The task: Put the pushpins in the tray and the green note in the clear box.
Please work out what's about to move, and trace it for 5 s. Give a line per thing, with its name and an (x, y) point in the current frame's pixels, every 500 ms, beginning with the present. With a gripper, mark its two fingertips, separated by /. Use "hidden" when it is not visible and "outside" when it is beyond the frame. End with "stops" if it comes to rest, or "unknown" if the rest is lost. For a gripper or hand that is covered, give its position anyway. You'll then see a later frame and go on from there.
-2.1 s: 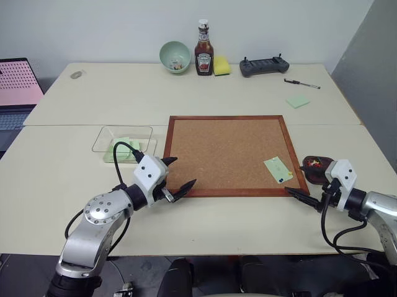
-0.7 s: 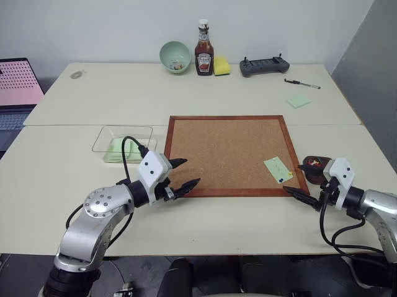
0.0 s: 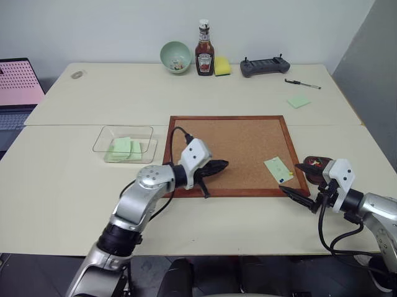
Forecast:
clear pushpin: (274, 160) (274, 160) (274, 160) (274, 160) (275, 157) (282, 144) (303, 153) (313, 162) (322, 169) hidden hidden
left gripper: (228, 162)/(228, 164) (239, 171)/(239, 172) (240, 171)/(241, 172) (240, 170)/(240, 172) (241, 171)/(241, 173) stops
right gripper: (295, 165)/(279, 186) (285, 154)/(269, 173) (278, 152)/(265, 166) (274, 156)/(270, 161) (273, 155)/(273, 157) (280, 142)/(280, 144) (303, 148)/(301, 155) (317, 153)/(312, 167) (325, 161)/(315, 176) (305, 165)/(299, 175) (289, 170)/(286, 174)

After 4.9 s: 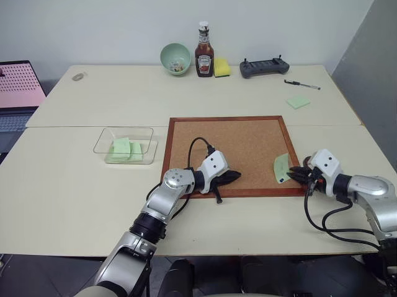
right gripper: (289, 168)/(286, 174) (294, 170)/(293, 172) (309, 164)/(308, 166) (329, 167)/(328, 169) (336, 164)/(323, 182) (335, 157)/(322, 178) (299, 169)/(288, 188) (287, 174)/(279, 185) (282, 179)/(281, 181) (282, 179)/(281, 184) (285, 174)/(280, 183)

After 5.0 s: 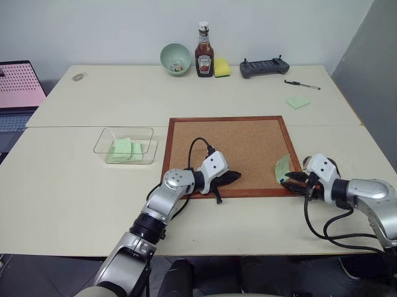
green note: (283, 170) (283, 169) (283, 169) (278, 168) (279, 168) (279, 168) (279, 168) (279, 168) (279, 168) (279, 165) (276, 164)
blue pushpin: (282, 181) (282, 179) (282, 176) (281, 174) hidden hidden (315, 170) (315, 170) hidden hidden hidden
left gripper: (241, 174)/(241, 175) (241, 174)/(241, 175) (241, 174)/(241, 175) (241, 173)/(241, 174) (241, 173)/(241, 174) (241, 173)/(242, 174) (241, 173)/(241, 174) (241, 172)/(241, 174) (241, 172)/(241, 174) (240, 171)/(241, 174) (239, 165)/(242, 173)
right gripper: (285, 174)/(280, 183) (283, 174)/(280, 180) (280, 174)/(280, 176) (280, 172)/(279, 174) (312, 167)/(311, 170) (320, 168)/(319, 173) (322, 163)/(316, 175) (312, 161)/(305, 178) (287, 163)/(283, 182) (281, 173)/(281, 176) (274, 172)/(274, 174)

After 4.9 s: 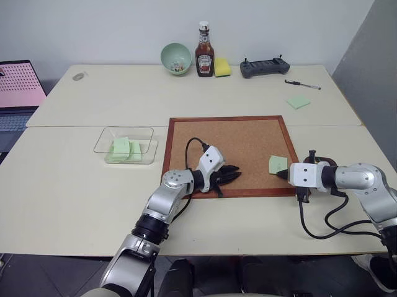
green note: (278, 165) (268, 161) (259, 163) (255, 163) (253, 163) (253, 164) (252, 165) (194, 149) (126, 135) (112, 137) (119, 143)
left gripper: (239, 168)/(241, 173) (236, 155)/(244, 174) (249, 144)/(252, 173) (255, 151)/(254, 180) (256, 156)/(254, 178) (254, 160)/(253, 173) (252, 163)/(251, 168) (195, 150)/(195, 153) (126, 140)/(127, 142) (108, 138)/(112, 142) (104, 129)/(120, 141)
right gripper: (276, 173)/(276, 174) (266, 170)/(266, 171) (259, 170)/(259, 172) (255, 169)/(255, 171) (254, 168)/(253, 172) (253, 165)/(252, 174) (252, 162)/(251, 176) (240, 147)/(239, 171) (222, 137)/(221, 165) (208, 137)/(208, 165) (208, 137)/(208, 166)

